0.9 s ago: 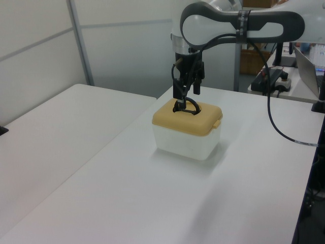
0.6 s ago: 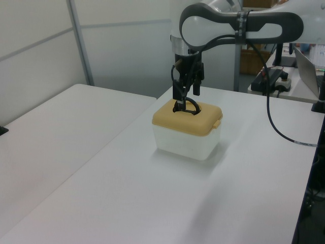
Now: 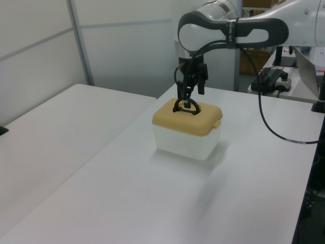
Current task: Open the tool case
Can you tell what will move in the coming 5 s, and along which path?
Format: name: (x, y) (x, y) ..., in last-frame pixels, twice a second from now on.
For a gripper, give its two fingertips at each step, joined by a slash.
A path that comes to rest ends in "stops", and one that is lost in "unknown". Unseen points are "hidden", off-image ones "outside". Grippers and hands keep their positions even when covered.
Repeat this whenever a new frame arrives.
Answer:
yellow case lid with black handle: (187, 116) (187, 116) (187, 116) (187, 116) (187, 116) (185, 112) (174, 116) (161, 141) (154, 176) (148, 197) (146, 206)
gripper: (201, 94)/(188, 107) (205, 92)/(196, 104) (198, 98)/(189, 111) (191, 100)/(185, 107) (190, 104)/(188, 105) (188, 99)/(187, 100) (174, 100)/(173, 101) (163, 123)/(162, 125) (153, 160)/(152, 162) (150, 180)/(148, 183) (146, 191)/(144, 193)

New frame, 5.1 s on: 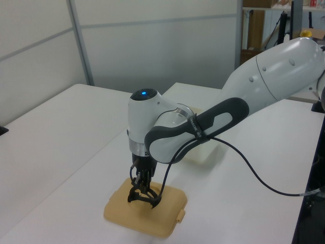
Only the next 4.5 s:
gripper: (146, 190)/(144, 193) (155, 161)/(146, 172) (180, 106)/(167, 119) (186, 94)/(173, 108) (195, 89)/(183, 102) (195, 88)/(183, 100) stops

